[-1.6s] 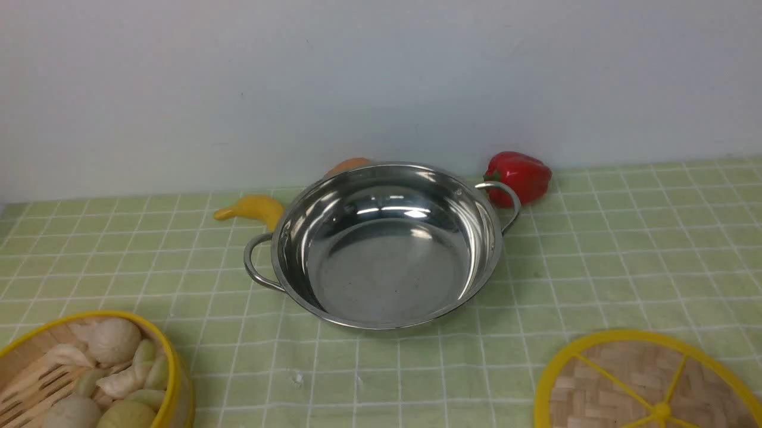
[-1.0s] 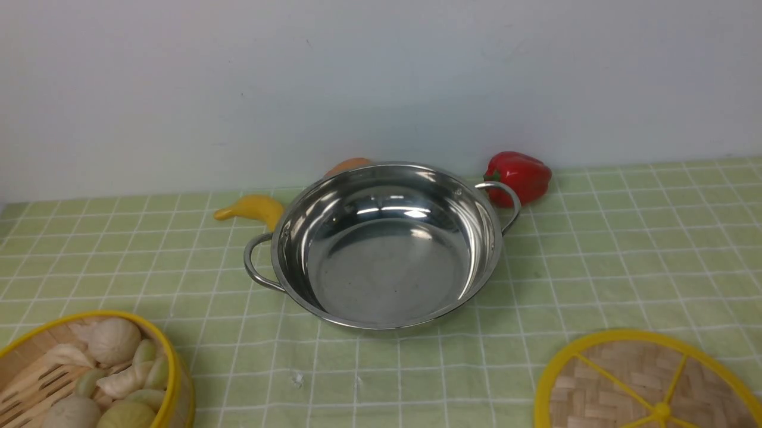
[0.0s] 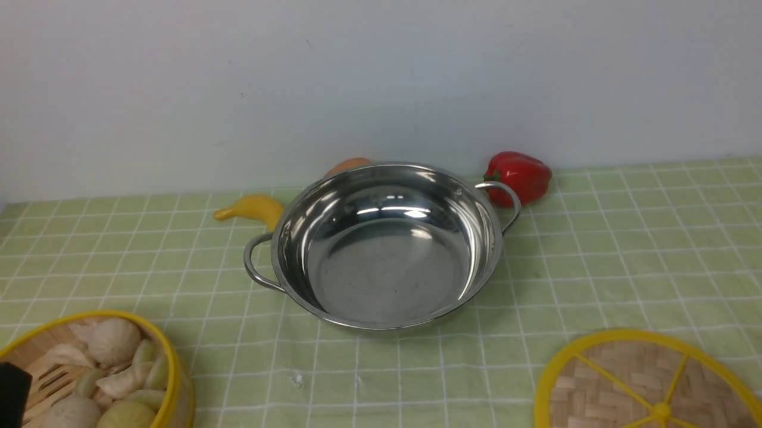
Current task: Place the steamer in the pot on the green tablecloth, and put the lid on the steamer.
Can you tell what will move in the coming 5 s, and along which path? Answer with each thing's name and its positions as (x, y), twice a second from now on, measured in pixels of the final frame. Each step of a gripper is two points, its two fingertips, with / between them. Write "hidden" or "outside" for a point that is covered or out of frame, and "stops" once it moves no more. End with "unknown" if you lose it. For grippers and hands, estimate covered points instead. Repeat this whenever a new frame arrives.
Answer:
bamboo steamer with food: (81, 398) (81, 398) (81, 398) (75, 396) (64, 393) (146, 281) (271, 228) (379, 240) (381, 244) stops
robot's left gripper: outside/(22, 379) outside outside outside outside (105, 279)/(112, 291) (327, 227)/(329, 241) (379, 270)/(379, 282) (381, 295)/(382, 310) (372, 204)/(392, 257) (295, 59)/(295, 59)

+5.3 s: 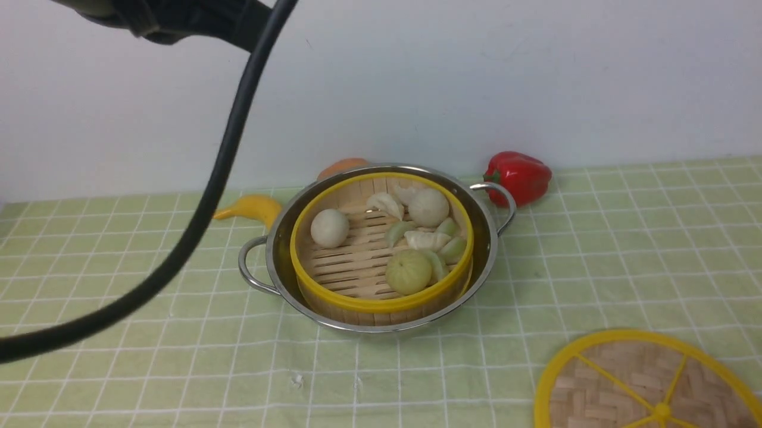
yellow-rimmed woven lid: (655, 414) (655, 414) (655, 414) (655, 414) (655, 414) (655, 414) (655, 414) (655, 414) (655, 414) (655, 414) (554, 335)
robot's left gripper: (231, 10)/(231, 10) (110, 190)/(112, 191) outside outside outside outside outside outside outside stops
robot's right gripper: outside outside outside outside outside outside outside (731, 420)/(754, 406) (652, 401)/(672, 388) (661, 416)/(673, 408) (660, 287)/(673, 278)

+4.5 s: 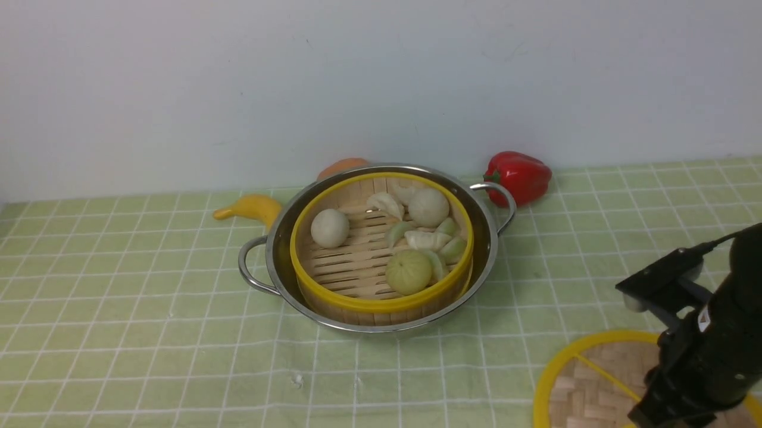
yellow-rimmed woven lid: (655, 414) (554, 335) (453, 256) (391, 208) (387, 209) (383, 209) (380, 204) (371, 191) (375, 193) (374, 196) (378, 207)
robot's right gripper: (661, 416)/(673, 408) (660, 287)/(673, 278) (473, 210)/(481, 199) (403, 201)/(409, 190) (397, 204)/(404, 193) (394, 195)/(401, 184) (390, 188)/(396, 177) (386, 180)/(392, 168) (392, 190)/(398, 178) (389, 188)/(395, 176) (389, 197)/(395, 186)

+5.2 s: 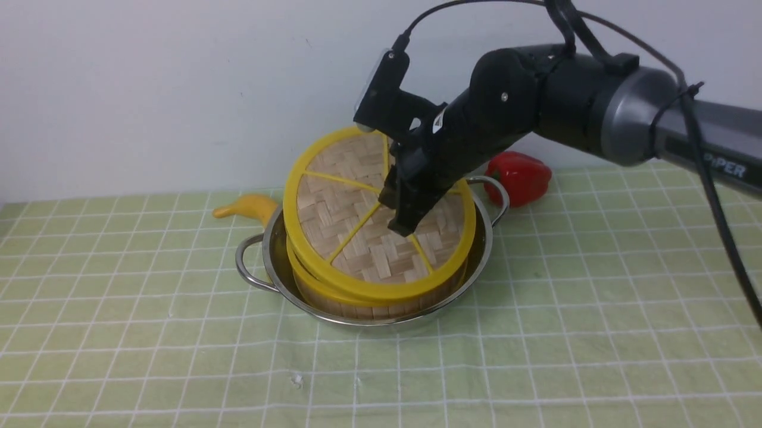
yellow-rimmed woven lid: (380, 213) (379, 215) (383, 212) (395, 203) (406, 193) (402, 181) (385, 205) (375, 208) (368, 205) (368, 212) (375, 221)
robot's right gripper: (387, 200)/(393, 188) (387, 201)/(391, 189) (386, 200)/(390, 187) (381, 187)/(385, 174) (422, 145)/(431, 133) (408, 156)/(417, 146) (394, 180)/(402, 170) (382, 190)/(389, 180) (380, 186)/(388, 176) (376, 200)/(383, 190) (379, 195)/(386, 185)

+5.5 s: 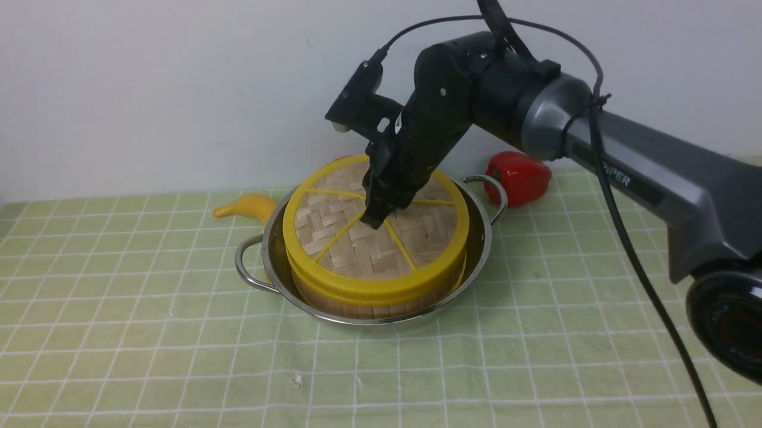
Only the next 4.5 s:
robot's right gripper: (375, 205)/(382, 194) (372, 202)/(383, 185) (386, 10)/outside outside (543, 174)/(544, 173) outside outside outside outside outside

